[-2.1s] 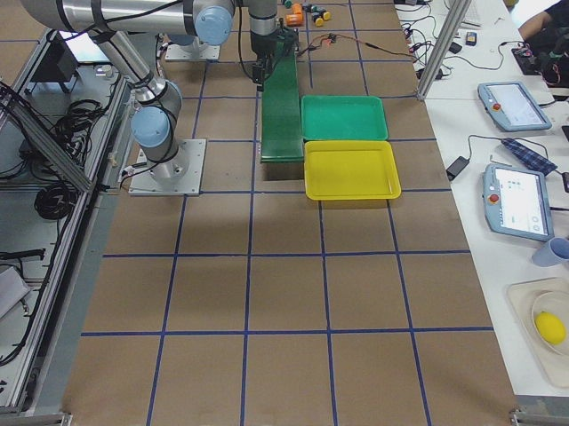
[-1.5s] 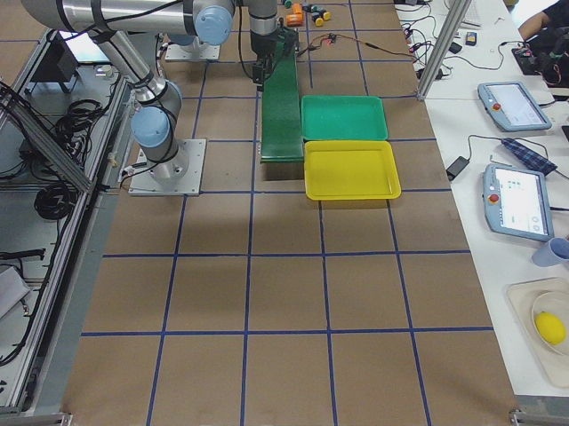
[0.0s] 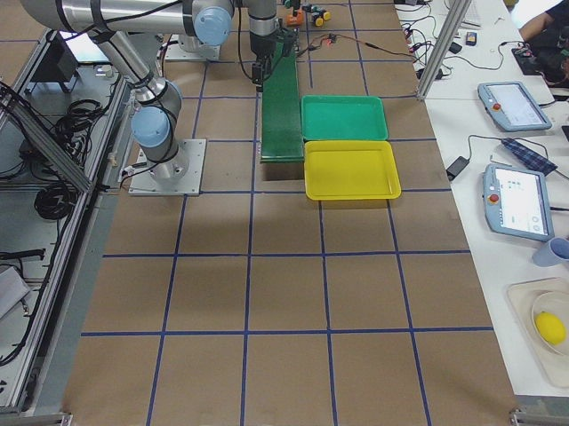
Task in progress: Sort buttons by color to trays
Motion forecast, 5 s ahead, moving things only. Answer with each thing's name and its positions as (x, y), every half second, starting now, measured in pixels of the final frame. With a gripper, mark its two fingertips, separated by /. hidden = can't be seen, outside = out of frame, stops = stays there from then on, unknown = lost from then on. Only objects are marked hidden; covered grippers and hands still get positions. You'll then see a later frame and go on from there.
orange cylinder with white print: (294, 20) (294, 20) (292, 13) (289, 6) (287, 9) (286, 24) (284, 31) (282, 39) (282, 43) stops
robot's left gripper: (292, 11)/(295, 19) (289, 19)/(293, 27) (291, 17)/(293, 22) (293, 10)/(291, 15) (291, 16)/(284, 19) (287, 24)/(278, 26) (284, 32)/(274, 33) (290, 28)/(274, 31) (295, 5)/(281, 9) outside/(289, 2) (304, 5)/(290, 6)

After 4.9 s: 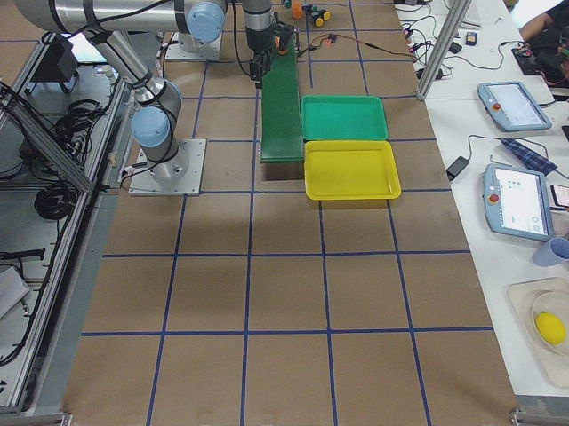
orange cylinder with white print: (282, 47) (282, 50) (282, 52) (282, 54) (282, 57) (282, 59) (282, 61) (282, 63) (282, 66) (282, 68) (282, 70)
plain orange cylinder: (297, 11) (297, 11) (297, 10) (296, 8) (293, 7) (288, 15) (282, 30) (278, 39) (278, 40) stops
robot's left gripper: (304, 3)/(290, 5) (302, 11)/(288, 12) (303, 14)/(289, 15) (300, 14)/(292, 14) (297, 9)/(289, 10) (289, 20)/(280, 21) (285, 33)/(275, 33) (294, 26)/(278, 28) (308, 5)/(291, 7) (323, 9)/(306, 9) (324, 17)/(308, 17)

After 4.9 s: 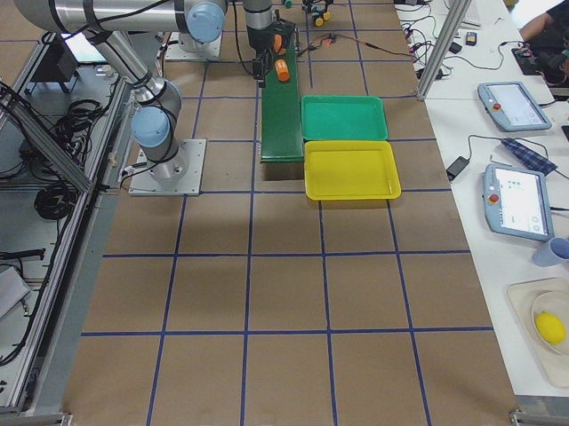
orange cylinder with white print: (282, 70) (282, 73) (282, 77) (282, 79) (283, 82) (283, 85) (283, 88) (283, 91) (283, 94) (283, 97) (284, 101)
plain orange cylinder: (278, 44) (279, 47) (279, 50) (279, 53) (279, 56) (279, 58) (279, 61) (279, 64) (279, 66) (279, 69) (279, 72)
yellow push button: (317, 19) (316, 15) (314, 12) hidden hidden hidden hidden (279, 43) (279, 46) (279, 48) (279, 51)
robot's left gripper: (325, 16)/(308, 16) (319, 25)/(310, 25) (315, 18)/(309, 18) (300, 21)/(295, 22) (286, 30)/(283, 33) (278, 38)/(277, 42) (290, 23)/(288, 33) (308, 3)/(307, 13) (321, 6)/(319, 15) (325, 10)/(320, 19) (321, 15)/(318, 19)

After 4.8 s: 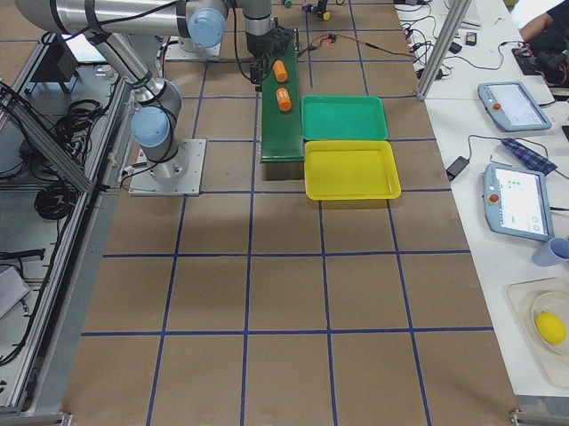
orange cylinder with white print: (284, 99) (284, 103) (284, 106) (284, 109) (284, 112) (284, 116) (284, 119) (284, 122) (284, 125) (284, 128) (284, 132)
plain orange cylinder: (279, 71) (279, 74) (279, 77) (280, 79) (280, 82) (280, 85) (280, 88) (280, 91) (281, 94) (281, 97) (281, 100)
yellow push button: (279, 50) (279, 52) (279, 55) (279, 57) (279, 60) (279, 62) (279, 64) (279, 67) (279, 70) (279, 73) (279, 75)
yellow push button: (323, 14) (308, 17) (293, 21) (285, 29) (284, 38) (284, 41) (284, 43) (284, 45) (284, 47) (284, 50) (284, 52)
robot's left gripper: (323, 13)/(319, 20) (316, 11)/(315, 15) (296, 14)/(296, 18) (277, 28)/(278, 32) (281, 30)/(283, 37) (291, 10)/(293, 20) outside/(299, 5) (310, 1)/(304, 9) (312, 7)/(306, 15) (311, 10)/(306, 16) (303, 13)/(301, 17)

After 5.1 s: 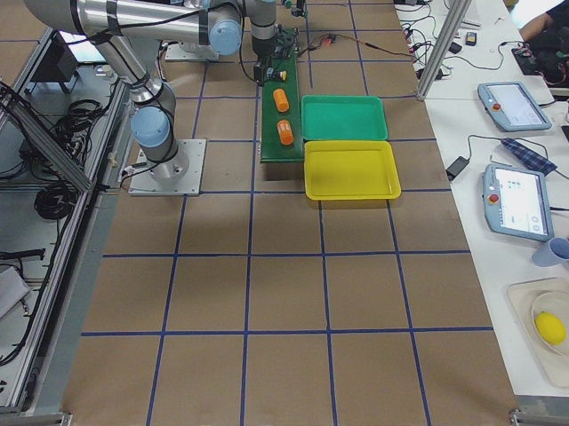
orange cylinder with white print: (284, 132) (285, 135) (285, 139) (285, 142) (286, 146) (288, 154) (292, 172) (297, 190) stops
plain orange cylinder: (281, 100) (281, 103) (281, 106) (281, 109) (281, 112) (282, 115) (282, 118) (282, 121) (282, 125) (282, 128) (282, 132)
yellow push button: (279, 75) (279, 78) (280, 81) (280, 84) (280, 87) (287, 93) (306, 102) (325, 111) (332, 132) (336, 155) (338, 162)
yellow push button: (284, 52) (284, 55) (284, 57) (284, 59) (285, 62) (285, 64) hidden hidden hidden (283, 75) (283, 77)
green push button: (298, 12) hidden hidden hidden hidden hidden hidden hidden hidden (284, 58) hidden
robot's left gripper: (301, 15)/(299, 18) (291, 25)/(290, 29) (285, 36)/(285, 41) (288, 22)/(289, 32) outside/(297, 5) outside outside/(285, 3) (296, 2)/(283, 6) (289, 4)/(285, 5) (291, 1)/(289, 3) (286, 12)/(285, 16)
robot's right gripper: (269, 69)/(262, 86) (271, 67)/(264, 84) (279, 69)/(272, 85) (283, 70)/(277, 85) (281, 80)/(276, 93) (279, 87)/(277, 92) (296, 77)/(293, 82) (328, 107)/(325, 113) (343, 139)/(342, 145) (345, 144)/(343, 155) (337, 126)/(333, 143)

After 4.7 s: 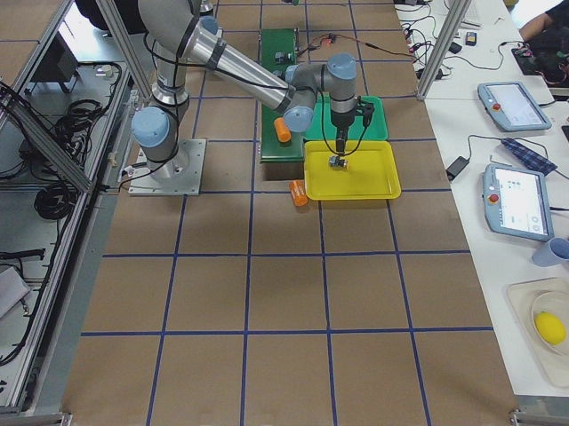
plain orange cylinder: (282, 130) (282, 133) (283, 137) (283, 140) (283, 144) (283, 148) (283, 152) (279, 170) (275, 188) (267, 189) (269, 189)
yellow push button: (283, 75) (283, 78) (283, 81) (284, 84) (284, 87) (284, 90) (284, 95) (284, 98) stops
green push button: (284, 58) hidden hidden hidden hidden hidden hidden hidden (283, 79) hidden hidden
robot's left gripper: (291, 2)/(288, 5) (282, 19)/(282, 23) (279, 32)/(281, 36) (283, 28)/(286, 36) outside/(310, 9) outside stops
robot's right gripper: (345, 141)/(342, 156) (324, 109)/(319, 127) (295, 81)/(289, 99) (289, 86)/(283, 103) (286, 85)/(280, 101) (284, 86)/(279, 102) (288, 84)/(283, 99) (293, 85)/(286, 99) (295, 87)/(289, 102) (293, 96)/(287, 109) (286, 106)/(283, 111)

